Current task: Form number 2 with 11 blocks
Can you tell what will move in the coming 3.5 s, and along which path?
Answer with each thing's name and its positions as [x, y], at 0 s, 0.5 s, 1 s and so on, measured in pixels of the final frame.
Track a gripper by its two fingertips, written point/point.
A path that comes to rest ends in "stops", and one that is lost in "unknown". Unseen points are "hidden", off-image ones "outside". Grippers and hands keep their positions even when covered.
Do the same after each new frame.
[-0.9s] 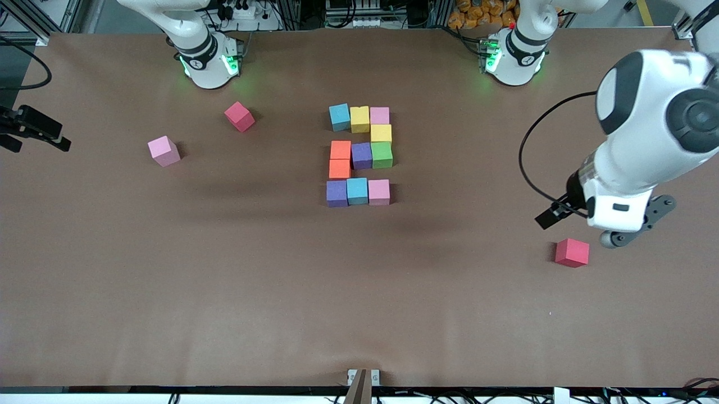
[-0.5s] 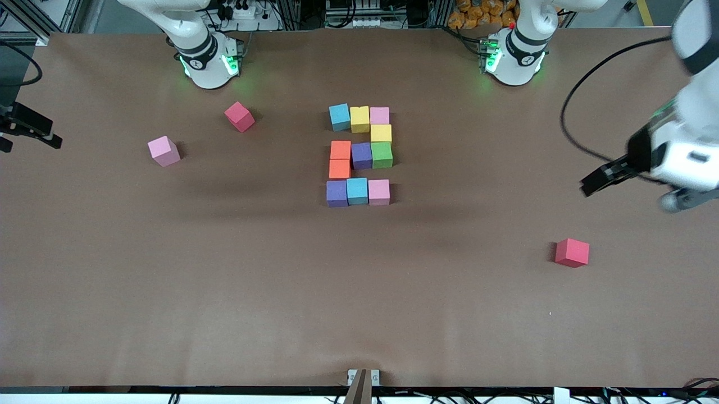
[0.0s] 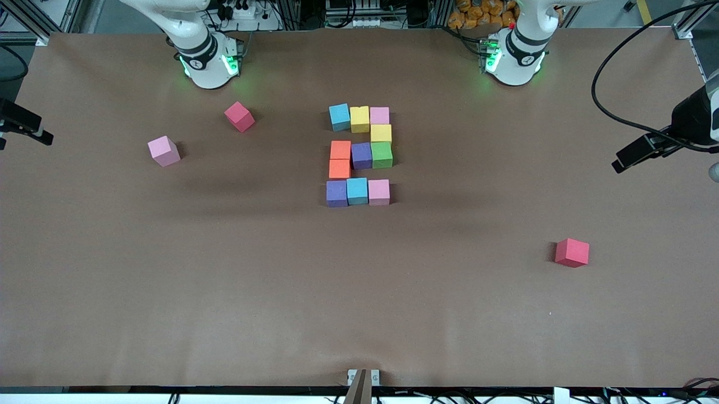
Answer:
robot's left gripper: [617, 169]/[658, 154] [626, 159]/[671, 148] [619, 152]/[666, 145] [618, 151]/[665, 146] [612, 151]/[660, 146] [607, 145]/[655, 140] [604, 137]/[652, 133] [600, 140]/[649, 136]

